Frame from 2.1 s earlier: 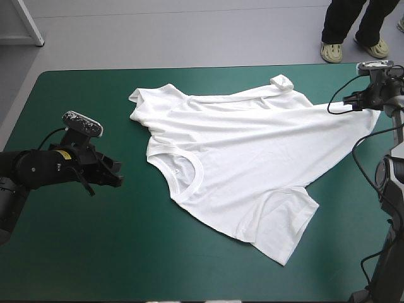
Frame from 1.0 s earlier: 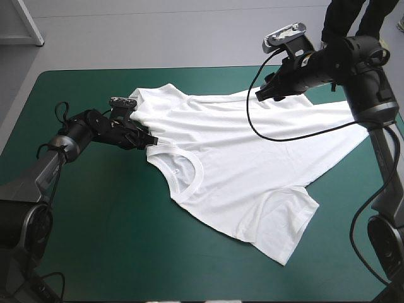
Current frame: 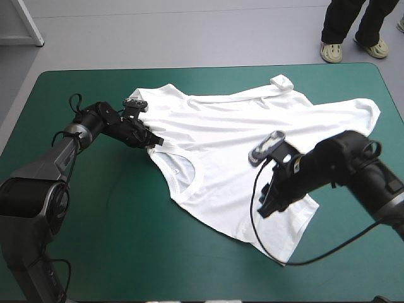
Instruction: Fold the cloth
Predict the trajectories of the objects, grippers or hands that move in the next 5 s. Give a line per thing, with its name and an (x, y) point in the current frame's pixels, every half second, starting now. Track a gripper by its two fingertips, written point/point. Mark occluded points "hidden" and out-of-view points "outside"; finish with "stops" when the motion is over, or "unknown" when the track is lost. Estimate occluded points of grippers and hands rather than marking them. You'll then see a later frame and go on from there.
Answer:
white T-shirt: (250, 153) (250, 153) (250, 153) (246, 136) (234, 90) (210, 61) (197, 89) (202, 130) (210, 158) (213, 172) (213, 175)
left gripper: (150, 148)/(151, 148) (149, 148)/(151, 149) (148, 149)/(150, 150) (140, 123)/(141, 124) (106, 56)/(108, 58) (73, 13)/(76, 15) outside outside (148, 83)/(150, 84) (150, 88)/(153, 89) (128, 103)/(142, 105)
right gripper: (261, 207)/(270, 196) (247, 241)/(253, 234) (245, 239)/(247, 237) (254, 179)/(256, 177) (299, 61)/(301, 60) (341, 3)/(343, 1) outside outside (288, 70)/(291, 69) (284, 77)/(288, 77) (295, 93)/(310, 93)

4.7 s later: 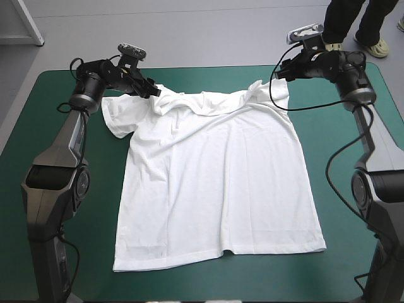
white T-shirt: (213, 175) (213, 175) (213, 175) (213, 175) (213, 175) (213, 175) (213, 175) (213, 175) (212, 172) (208, 155) (204, 138)
left gripper: (145, 92)/(158, 93) (120, 108)/(135, 111) (117, 171)/(129, 175) (114, 234)/(124, 239) (116, 259)/(124, 264) (123, 256)/(129, 259) (129, 252)/(133, 254) (131, 251)/(133, 252) (130, 242)/(132, 243) (126, 204)/(128, 206) (121, 166)/(123, 168)
right gripper: (280, 73)/(293, 73) (303, 103)/(318, 102) (306, 137)/(321, 136) (308, 171)/(323, 169) (309, 185)/(324, 183) (309, 186)/(324, 184) (309, 194)/(324, 192) (313, 223)/(325, 224) (314, 230)/(324, 233) (311, 186)/(318, 187) (309, 141)/(312, 140)

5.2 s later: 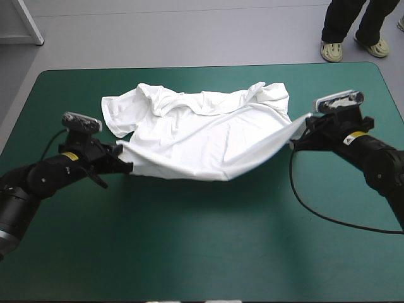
white T-shirt: (203, 131) (193, 60) (191, 112) (196, 69) (201, 27) (205, 59) (209, 105) (209, 140) (209, 164) (210, 172) (210, 173)
left gripper: (119, 150)/(121, 152) (31, 3)/(34, 5) outside outside outside outside (104, 150)/(106, 152) (99, 182)/(101, 183) (96, 228)/(98, 230) (101, 220)/(105, 222) (107, 189)/(115, 191)
right gripper: (307, 122)/(310, 121) (335, 1)/(338, 0) outside outside outside outside (313, 155)/(316, 153) (314, 193)/(316, 192) (320, 230)/(322, 228) (321, 231)/(326, 230) (319, 219)/(329, 218)

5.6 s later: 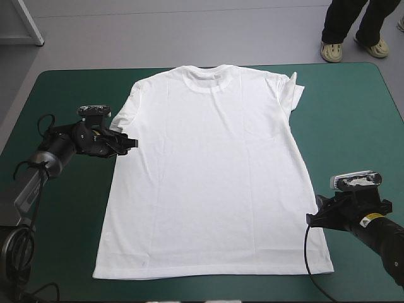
white T-shirt: (211, 174) (211, 174) (211, 174) (211, 174) (211, 171) (213, 153) (208, 120) (201, 90) (203, 86) (200, 77) (206, 120)
left gripper: (116, 149)/(128, 150) (119, 156)/(129, 156) (122, 155)/(125, 156) (122, 155)/(125, 156) (122, 149)/(124, 149) (116, 114)/(118, 115) (91, 63)/(94, 64) (69, 27)/(72, 29) (85, 26)/(88, 27) (95, 38)/(98, 40) (106, 111)/(108, 113)
right gripper: (318, 203)/(332, 202) (317, 199)/(331, 198) (300, 166)/(312, 165) (287, 151)/(296, 150) (293, 145)/(295, 144) (296, 109)/(298, 108) (300, 52)/(303, 51) (312, 21)/(315, 19) (302, 23)/(305, 22) (295, 46)/(298, 45) (295, 119)/(298, 118)

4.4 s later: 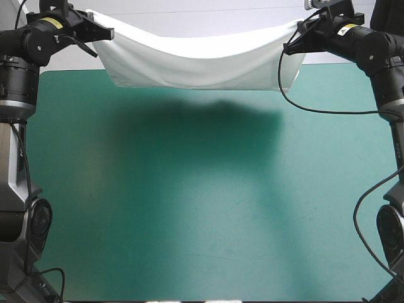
white T-shirt: (197, 58) (206, 114) (208, 147) (210, 182) (210, 198) (210, 208) stops
left gripper: (89, 16)/(92, 18) (106, 94)/(108, 96) (103, 163)/(105, 165) (97, 211)/(101, 213) (92, 220)/(101, 223) (89, 232)/(101, 235) (88, 248)/(100, 251) (90, 259)/(103, 261) (94, 264)/(108, 266) (95, 268)/(107, 268) (98, 267)/(102, 268)
right gripper: (299, 27)/(301, 26) (293, 100)/(296, 99) (303, 173)/(306, 171) (312, 216)/(317, 215) (313, 211)/(324, 209) (318, 203)/(332, 202) (327, 191)/(342, 192) (332, 183)/(347, 185) (331, 181)/(347, 183) (327, 198)/(341, 199) (317, 234)/(331, 234)

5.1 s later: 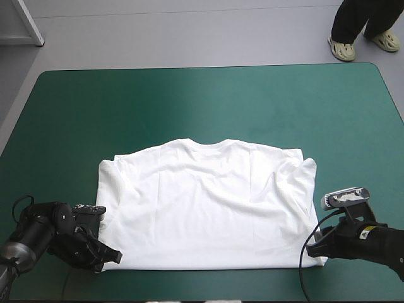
white T-shirt: (210, 208) (210, 208) (210, 208) (210, 207) (210, 200) (209, 180) (210, 175) stops
left gripper: (98, 267)/(101, 268) (98, 267)/(101, 268) (98, 266)/(101, 267) (98, 248)/(100, 249) (85, 232)/(88, 234) (103, 162)/(105, 163) (116, 158)/(118, 158) (116, 152)/(120, 153) (133, 147)/(142, 148) (166, 148)/(173, 150) (186, 165)/(191, 167)
right gripper: (316, 239)/(330, 238) (319, 255)/(330, 259) (316, 258)/(322, 260) (322, 248)/(325, 247) (326, 233)/(329, 232) (317, 172)/(320, 172) (306, 160)/(309, 159) (302, 133)/(312, 134) (313, 116)/(326, 117) (329, 110)/(342, 110) (335, 153)/(348, 154)

